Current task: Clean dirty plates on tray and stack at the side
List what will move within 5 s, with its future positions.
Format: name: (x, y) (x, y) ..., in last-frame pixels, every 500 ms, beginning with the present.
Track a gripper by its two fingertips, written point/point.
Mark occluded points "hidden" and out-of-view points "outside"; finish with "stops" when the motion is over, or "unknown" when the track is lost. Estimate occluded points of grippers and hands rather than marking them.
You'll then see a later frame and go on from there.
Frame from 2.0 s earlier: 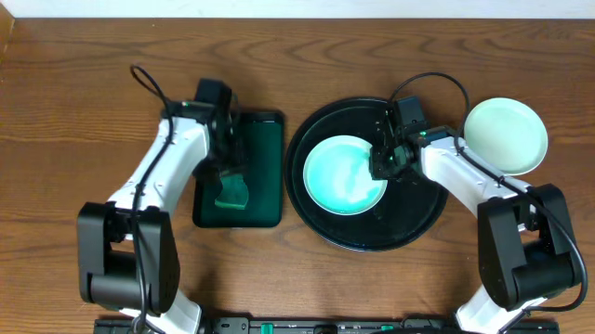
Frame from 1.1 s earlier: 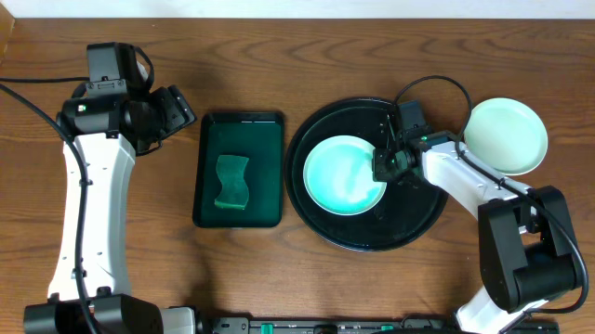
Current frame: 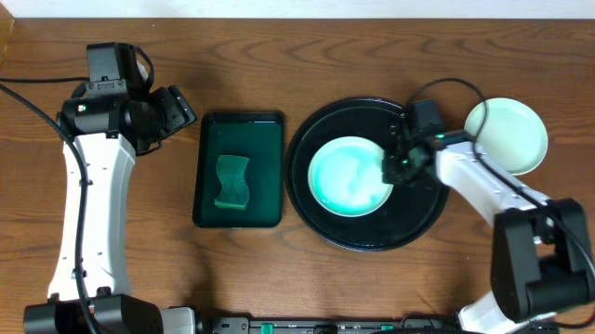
mint green plate: (351, 176) (360, 158) (344, 145) (326, 138) (300, 142) (273, 147) (250, 155) (227, 163) (222, 168) (225, 164) (227, 162)
robot's right gripper: (391, 174)/(391, 174) (409, 161)/(409, 161) (386, 146)/(386, 146) (364, 139)/(364, 139) (343, 140)/(343, 140) (313, 144)/(313, 144) (297, 138)/(297, 138) (265, 148)/(265, 148) (249, 158)/(249, 158) (249, 157)/(249, 157) (247, 153)/(247, 153)

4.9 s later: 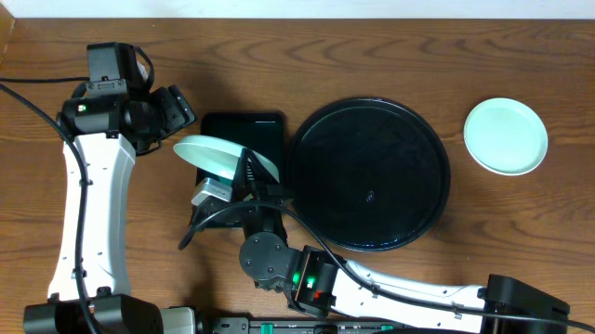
mint green plate: (226, 161) (230, 163) (242, 157) (247, 157) (250, 152) (254, 147) (255, 155) (303, 131) (414, 120) (498, 122) (516, 128)
robot's right gripper: (246, 152)/(246, 152) (247, 154)/(247, 154) (262, 146)/(262, 146) (268, 148)/(268, 148) (272, 145)/(272, 145) (286, 140)/(286, 140) (292, 140)/(292, 140) (346, 118)/(346, 118) (465, 121)/(465, 121) (559, 151)/(559, 151) (547, 154)/(547, 154)

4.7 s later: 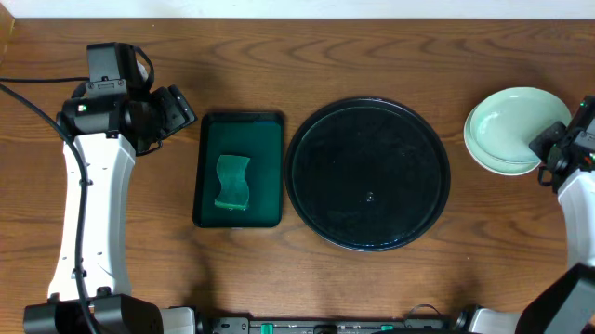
mint green plate: (521, 125) (513, 130) (506, 135) stops
robot's right gripper: (560, 148)/(560, 148) (547, 156)/(547, 156) (497, 123)/(520, 134) (405, 121)/(440, 116) (397, 130)/(442, 122) (397, 130)/(442, 122) (397, 133)/(442, 125) (420, 122)/(475, 112) (466, 140)/(538, 129) (520, 205)/outside (481, 184)/(554, 182)

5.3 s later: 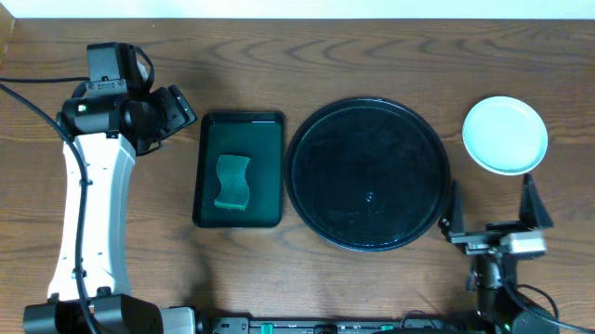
robot's left gripper: (153, 133)/(186, 111) (153, 133)/(186, 111) (153, 133)/(186, 111) (153, 133)/(186, 111) (153, 133)/(186, 111) (153, 133)/(186, 111) (153, 133)/(186, 111) (129, 129)/(166, 105) (84, 202)/(132, 185) (87, 283)/(137, 277) (118, 260)/(161, 252)
robot's right gripper: (453, 181)/(519, 175) (433, 192)/(486, 186) (447, 189)/(500, 191) stops

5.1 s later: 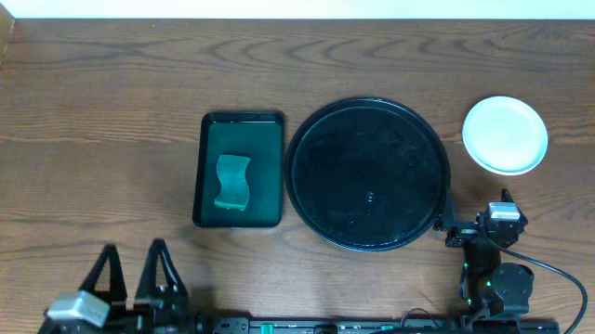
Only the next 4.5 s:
robot's left gripper: (114, 244)/(158, 238) (109, 181)/(150, 184) (143, 177)/(176, 174) (168, 194)/(198, 185) (179, 185)/(218, 190) stops

